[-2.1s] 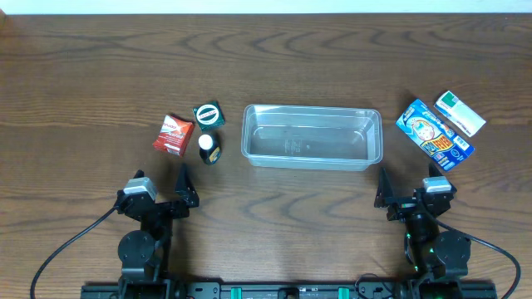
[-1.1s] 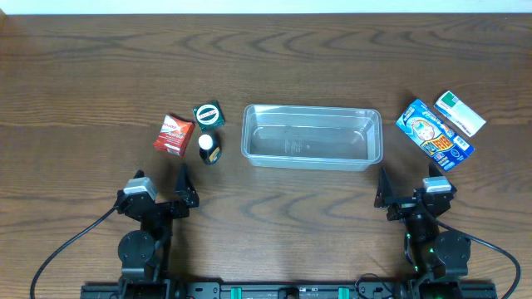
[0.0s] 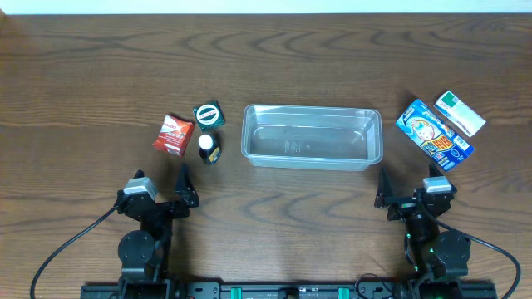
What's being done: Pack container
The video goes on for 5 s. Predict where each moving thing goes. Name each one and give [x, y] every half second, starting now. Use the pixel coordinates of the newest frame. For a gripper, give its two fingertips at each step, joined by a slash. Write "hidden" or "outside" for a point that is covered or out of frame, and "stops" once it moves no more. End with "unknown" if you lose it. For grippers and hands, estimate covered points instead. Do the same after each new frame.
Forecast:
blue printed box: [435, 135] [435, 135] [435, 135] [435, 135] [435, 135] [435, 135] [435, 135] [432, 136] [430, 137] [439, 124] [387, 78]
robot's right gripper: [383, 168]/[429, 164] [384, 167]/[430, 165] [384, 167]/[429, 165] [398, 131]/[447, 129] [413, 90]/[461, 90] [431, 110]/[477, 109] [420, 124]/[453, 119] [426, 127]/[441, 124] [433, 126]/[433, 126] [446, 107]/[446, 107] [395, 77]/[395, 77]

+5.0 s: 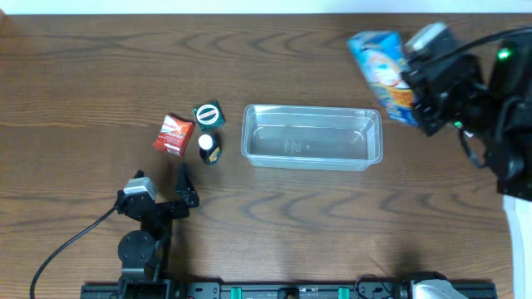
blue printed box: [387, 78] [357, 110] [346, 126] [337, 131] [334, 132] [333, 133] [333, 134] [332, 139] [330, 147] [330, 151] [331, 152]
robot's right gripper: [395, 77]/[395, 77] [354, 114]/[354, 114] [339, 121]/[339, 121] [329, 123]/[329, 123] [325, 126]/[325, 126] [327, 127]/[327, 126] [323, 139]/[331, 116] [322, 143]/[337, 130] [320, 150]/[332, 146] [319, 158]/[331, 156] [310, 158]/[322, 155]

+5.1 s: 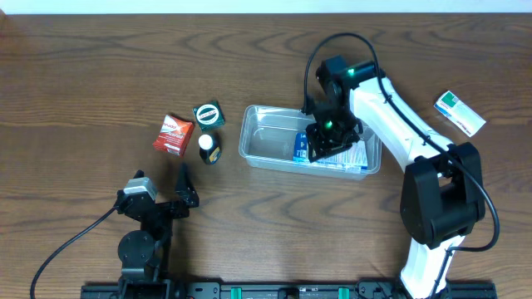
clear plastic container: [310, 142] [315, 138] [318, 136] [318, 136] [318, 136] [318, 138] [318, 142] [319, 146] stops
robot's right gripper: [312, 161]/[324, 158] [323, 159]/[333, 156] [331, 120]/[344, 114] [289, 116]/[291, 114] [284, 129]/[284, 129] [268, 146]/[268, 146] [270, 157]/[270, 157] [269, 163]/[269, 163] [271, 146]/[279, 126] [358, 83]/[395, 64] [411, 85]/[447, 68]

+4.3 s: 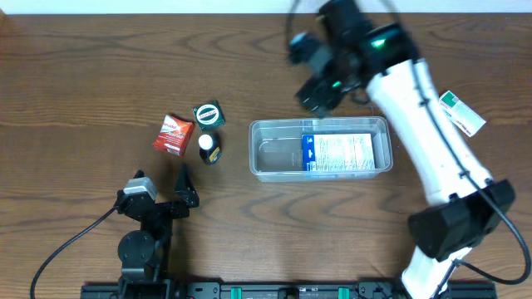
white and green box: [460, 113] [460, 113] [460, 113] [460, 113] [458, 114] [455, 116] [453, 102] [400, 76] [345, 122] [342, 136] [344, 142]
robot's right gripper: [308, 103]/[334, 75] [402, 76]/[438, 61] [437, 93]/[475, 79] [443, 118]/[476, 110] [440, 126]/[466, 121] [447, 126]/[461, 124] [448, 118]/[461, 118] [393, 92]/[406, 86] [350, 139]/[359, 129] [346, 152]/[354, 140] [348, 154]/[355, 141]

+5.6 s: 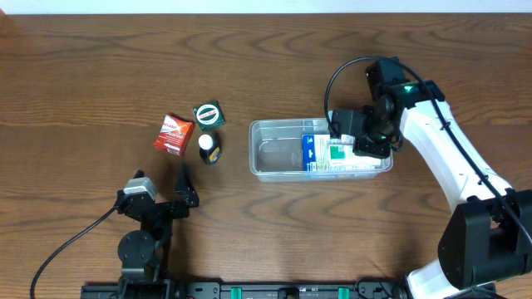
robot's left gripper: [143, 171]/[183, 165] [143, 171]/[183, 165] [143, 171]/[183, 165] [143, 171]/[183, 165] [147, 175]/[189, 171] [132, 138]/[179, 130] [141, 126]/[184, 126] [160, 131]/[195, 136] [151, 131]/[186, 134] [157, 129]/[191, 134] [158, 134]/[191, 140]
robot's right gripper: [358, 153]/[360, 135] [355, 154]/[360, 130] [387, 77]/[432, 58] [478, 90]/[530, 98] [485, 91]/outside stops

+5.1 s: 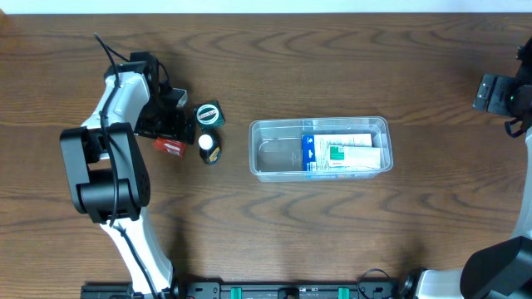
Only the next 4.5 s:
small red box: [173, 135] [173, 135] [174, 134] [173, 135] [175, 130] [179, 115] [216, 113] [275, 120] [286, 136] [293, 149]
robot's left gripper: [158, 136]/[191, 142] [161, 138]/[188, 142] [161, 139]/[188, 137] [163, 138]/[187, 136] [162, 146]/[187, 143] [167, 123]/[192, 115] [210, 105]/[234, 100] [265, 124]/[294, 126] [281, 146]/[309, 147] [280, 149]/[307, 150]

